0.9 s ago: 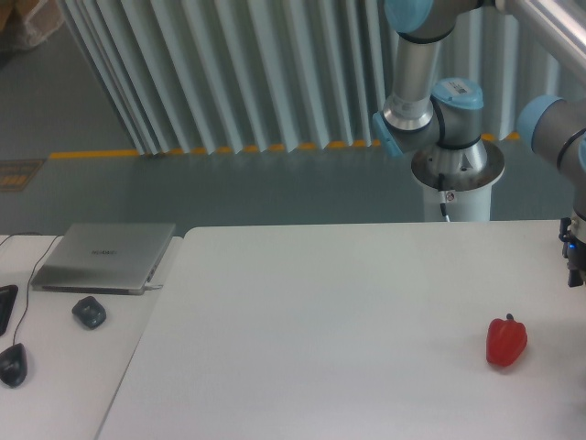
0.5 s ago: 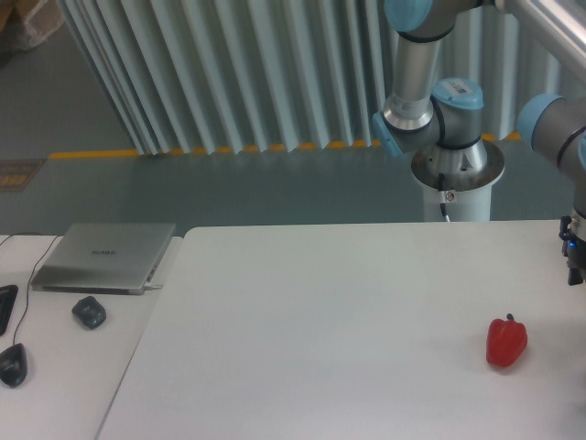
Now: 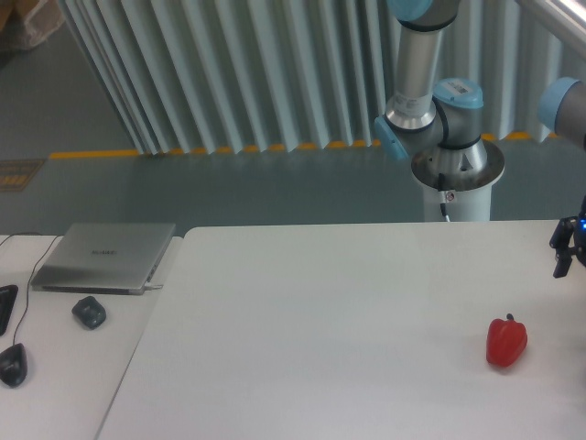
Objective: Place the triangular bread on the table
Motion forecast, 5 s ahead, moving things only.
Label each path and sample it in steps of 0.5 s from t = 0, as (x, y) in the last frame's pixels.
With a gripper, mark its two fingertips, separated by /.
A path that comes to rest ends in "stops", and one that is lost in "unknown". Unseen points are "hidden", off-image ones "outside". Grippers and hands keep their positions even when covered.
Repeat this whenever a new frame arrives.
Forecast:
triangular bread: hidden hidden hidden hidden hidden hidden hidden hidden hidden (583, 248) (561, 281)
gripper: outside/(561, 273) outside outside outside outside outside outside outside outside outside (581, 266)/(581, 266)

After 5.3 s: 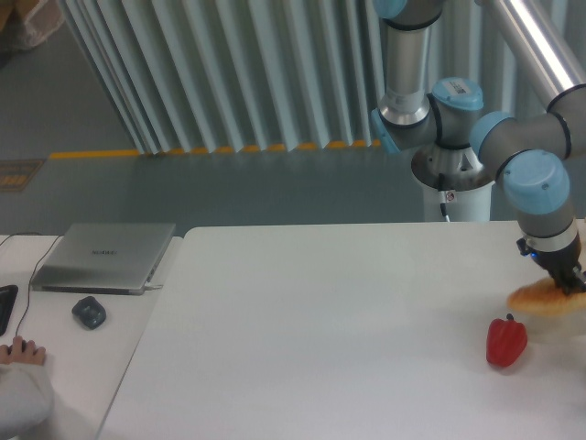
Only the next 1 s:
triangular bread: (548, 299) (542, 326) (542, 326)
red bell pepper: (506, 342) (495, 354) (496, 355)
gripper: (577, 290)/(561, 279) outside/(545, 274) outside/(562, 248)

